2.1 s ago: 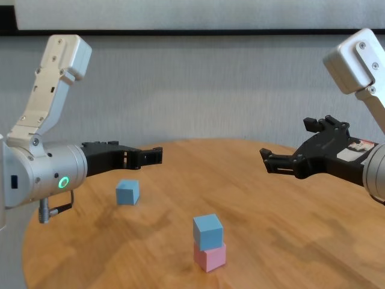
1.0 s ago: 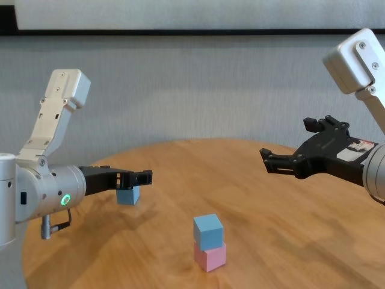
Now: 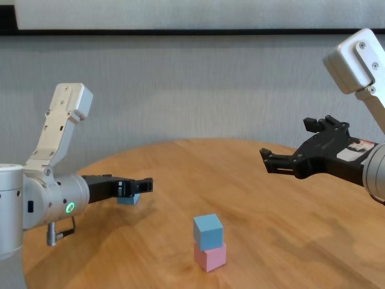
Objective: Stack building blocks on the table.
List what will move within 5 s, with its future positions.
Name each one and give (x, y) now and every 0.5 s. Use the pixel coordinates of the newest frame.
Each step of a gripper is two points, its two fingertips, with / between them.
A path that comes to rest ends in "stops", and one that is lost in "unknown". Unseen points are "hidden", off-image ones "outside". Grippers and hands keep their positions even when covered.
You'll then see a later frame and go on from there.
blue cube block: (128, 192) (128, 192) (128, 192) (128, 192) (128, 192) (129, 193) (131, 194) (135, 173) (154, 160) (178, 165) (194, 180)
robot's left gripper: (109, 176)/(146, 179) (110, 180)/(147, 183) (111, 180)/(147, 184) (114, 180)/(144, 183) (119, 181)/(139, 183) (122, 181)/(137, 183) (124, 176)/(139, 179) (133, 156)/(147, 161) (154, 140)/(168, 146) (183, 147)/(195, 155) (208, 169)/(219, 179)

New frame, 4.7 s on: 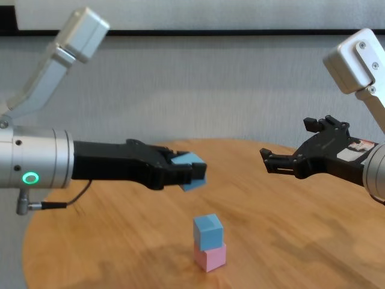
blue cube block: (189, 172) (197, 185) (205, 199) (209, 204) (210, 207) (211, 208) (212, 209) (212, 211) stops
robot's left gripper: (194, 156)/(206, 165) (213, 176)/(224, 186) (214, 185)/(225, 195) (213, 187)/(224, 198) (215, 189)/(226, 200) (216, 191)/(227, 201) (216, 191)/(227, 201) (216, 193)/(227, 204) (216, 196)/(227, 207) (215, 196)/(229, 210) (215, 184)/(236, 205)

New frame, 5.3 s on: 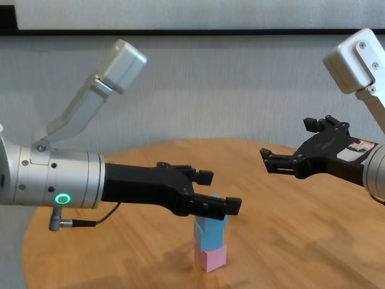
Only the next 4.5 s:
robot's left gripper: (213, 169)/(238, 190) (189, 124)/(221, 140) (158, 97)/(196, 104) (148, 100)/(188, 102) (141, 105)/(182, 107) (143, 115)/(184, 118) (135, 123)/(176, 124) (138, 120)/(178, 122) (154, 106)/(194, 111) (166, 103)/(206, 109)
robot's right gripper: (259, 155)/(298, 128) (259, 154)/(298, 127) (246, 142)/(286, 113) (229, 131)/(268, 99) (222, 131)/(262, 101) (217, 130)/(257, 99) (215, 121)/(254, 90) (219, 121)/(258, 90) (230, 131)/(271, 101) (240, 139)/(282, 109)

